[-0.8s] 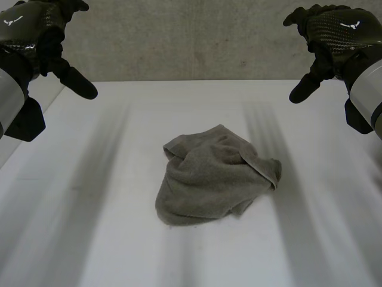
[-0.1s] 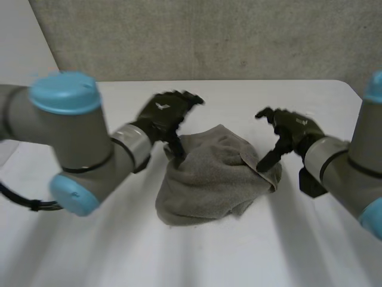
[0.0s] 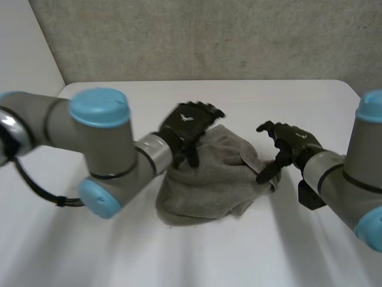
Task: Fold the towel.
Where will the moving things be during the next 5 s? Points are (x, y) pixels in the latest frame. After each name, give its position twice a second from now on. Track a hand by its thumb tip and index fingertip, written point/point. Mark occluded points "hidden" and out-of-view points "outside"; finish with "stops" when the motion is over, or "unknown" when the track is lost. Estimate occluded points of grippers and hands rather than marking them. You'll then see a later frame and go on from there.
gray towel: (214, 176) (214, 176) (218, 99) (163, 179) (172, 182) (180, 183) (183, 179) (190, 168) (196, 158) (198, 161) (198, 156)
left robot hand: (195, 165)/(224, 116) (226, 180)/(255, 145) (194, 66)/(210, 18) (181, 226)/(193, 188) (143, 221)/(158, 174) (115, 212)/(132, 161) (128, 192)/(140, 159) (124, 200)/(139, 164) (119, 207)/(138, 169) (109, 203)/(127, 163) (104, 184)/(118, 148)
right robot hand: (258, 181)/(257, 130) (268, 200)/(266, 152) (267, 65)/(264, 27) (241, 207)/(218, 178) (251, 206)/(230, 178) (258, 203)/(239, 175) (255, 190)/(238, 165) (260, 189)/(244, 163) (264, 188)/(249, 161) (281, 190)/(272, 172) (299, 154)/(290, 144)

